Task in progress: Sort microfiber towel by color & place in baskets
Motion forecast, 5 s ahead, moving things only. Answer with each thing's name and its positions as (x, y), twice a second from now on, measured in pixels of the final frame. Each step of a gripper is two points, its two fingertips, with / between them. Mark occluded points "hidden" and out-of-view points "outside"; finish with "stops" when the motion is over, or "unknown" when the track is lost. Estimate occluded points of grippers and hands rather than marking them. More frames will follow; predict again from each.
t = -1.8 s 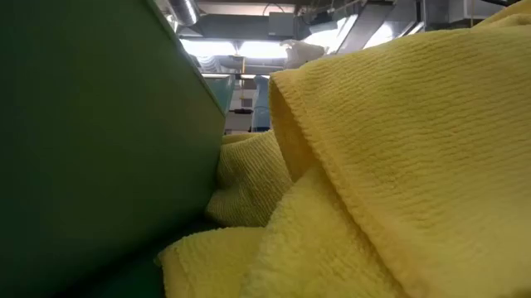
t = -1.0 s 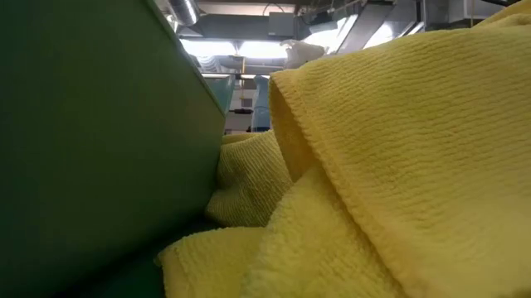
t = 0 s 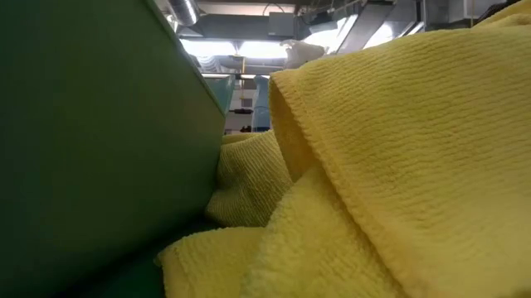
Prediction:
yellow microfiber towel: (511, 20) (511, 20) (511, 20) (511, 20) (511, 20) (511, 20) (490, 17) (462, 14) (405, 12) (346, 11) (273, 13)
right gripper: outside outside outside (481, 56)/(510, 48) (494, 56)/(513, 50) (508, 50)/(514, 48) outside outside outside outside outside

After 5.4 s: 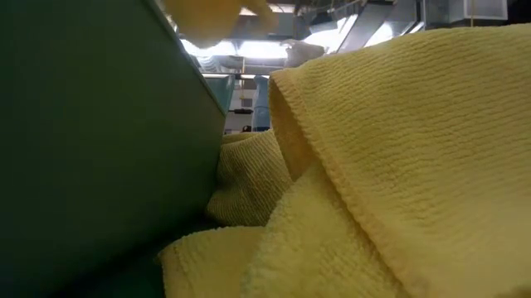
yellow microfiber towel: (212, 13) (191, 18) (169, 23) (164, 22) (164, 23) (188, 31) (239, 44) (251, 56) stops
right gripper: outside outside outside outside (228, 23)/(235, 23) (256, 15)/(262, 15) outside outside (367, 51)/(399, 28) (378, 67)/(401, 55) (388, 84)/(403, 82)

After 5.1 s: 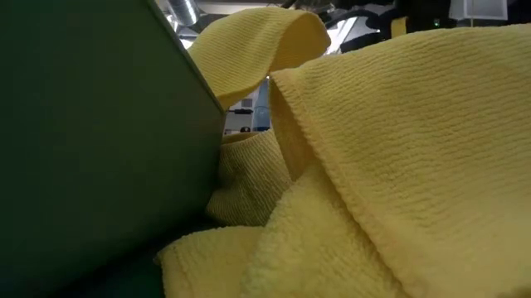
orange microfiber towel: hidden hidden (397, 33) (394, 35) (391, 38) (381, 45) hidden hidden hidden hidden hidden
right gripper: (390, 87)/(403, 87) (398, 50)/(405, 50) outside outside outside (381, 17)/(387, 17) (362, 62)/(368, 62) (357, 85)/(363, 85) (356, 97)/(368, 97) (354, 103)/(374, 103) (354, 95)/(379, 95)

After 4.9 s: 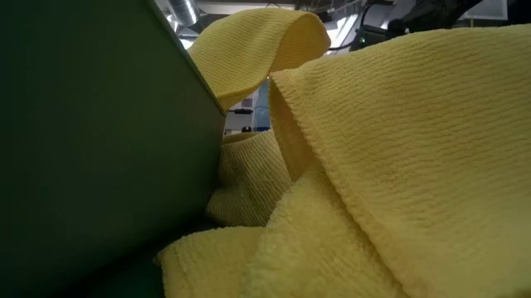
orange microfiber towel: hidden hidden hidden hidden hidden hidden hidden hidden hidden (393, 34) (392, 46)
right gripper: (352, 99)/(375, 99) (365, 76)/(395, 76) (372, 83)/(405, 83) (380, 92)/(411, 92) (394, 98)/(414, 98) (399, 93)/(408, 93) (397, 74)/(403, 74) outside outside outside (373, 38)/(379, 38)

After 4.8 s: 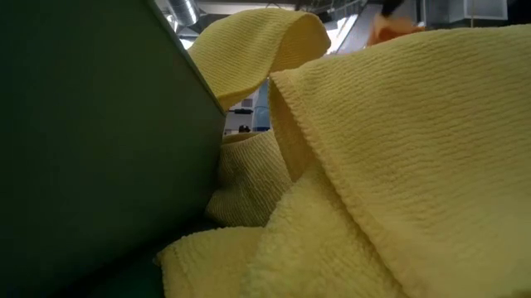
right gripper: (383, 17)/(389, 17) (358, 70)/(365, 70) (360, 101)/(367, 101) (360, 106)/(370, 106) (357, 106)/(376, 106) (366, 98)/(391, 98) (383, 84)/(411, 84) (398, 65)/(431, 65) (402, 54)/(436, 54) stops
left gripper: outside outside outside outside outside outside outside (166, 66)/(191, 62) (178, 93)/(201, 89) (192, 101)/(201, 99) (198, 59)/(204, 57)

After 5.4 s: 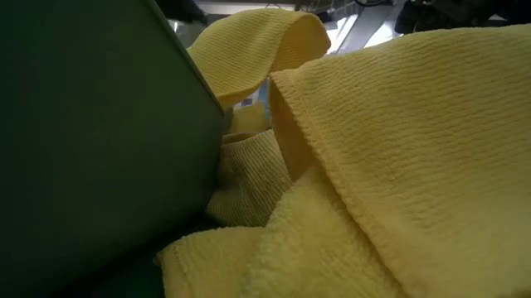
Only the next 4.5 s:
pale yellow microfiber towel: (221, 94) (187, 35) (186, 25) (176, 23) (166, 21) (160, 20) hidden hidden hidden hidden
right gripper: (402, 54)/(436, 54) (402, 54)/(436, 54) (402, 54)/(436, 54) (402, 54)/(436, 54) (402, 54)/(436, 54) (403, 53)/(436, 53) (405, 50)/(438, 50) (407, 48)/(440, 48) (389, 45)/(419, 46) (372, 42)/(398, 44)

